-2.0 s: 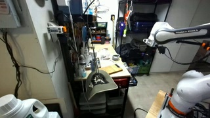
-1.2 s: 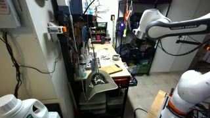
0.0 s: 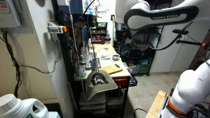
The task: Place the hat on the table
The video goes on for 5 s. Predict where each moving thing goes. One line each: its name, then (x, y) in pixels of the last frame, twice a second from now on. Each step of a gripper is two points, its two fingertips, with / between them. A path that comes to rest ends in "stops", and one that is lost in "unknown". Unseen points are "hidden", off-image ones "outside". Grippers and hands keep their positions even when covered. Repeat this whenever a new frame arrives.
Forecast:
olive brimmed hat with chin cord: (99, 83) (99, 83) (99, 83) (99, 83) (99, 83) (99, 83) (99, 83) (98, 82) (96, 80) (101, 80) (107, 76)
gripper: (123, 44)/(117, 50) (119, 39)/(110, 44) (113, 34)/(104, 39) (103, 36)/(93, 40) (97, 38)/(88, 41) (93, 39)/(88, 41) (91, 40)/(90, 40) (91, 38)/(90, 38) (92, 35)/(92, 35) (97, 35)/(97, 35) (105, 34)/(105, 34)

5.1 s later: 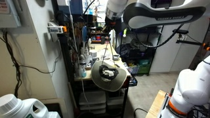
olive brimmed hat with chin cord: (109, 75) (110, 77) (116, 70) (117, 66) (117, 64) (122, 60) (117, 60) (113, 62) (115, 63) (114, 62) (111, 62)
gripper: (107, 34)/(107, 34) (109, 31)/(109, 31) (117, 26)/(117, 27) (120, 24)/(119, 24) (122, 23)/(122, 23) (122, 21)/(122, 21) (118, 22)/(118, 22) (118, 26)/(118, 27) (117, 31)/(116, 31) (117, 26)/(116, 26) (113, 26)/(112, 27)

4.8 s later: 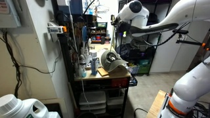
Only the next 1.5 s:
gripper: (114, 24)/(114, 25) (113, 31)/(112, 31) (116, 32)/(111, 35) (123, 35)/(116, 38)

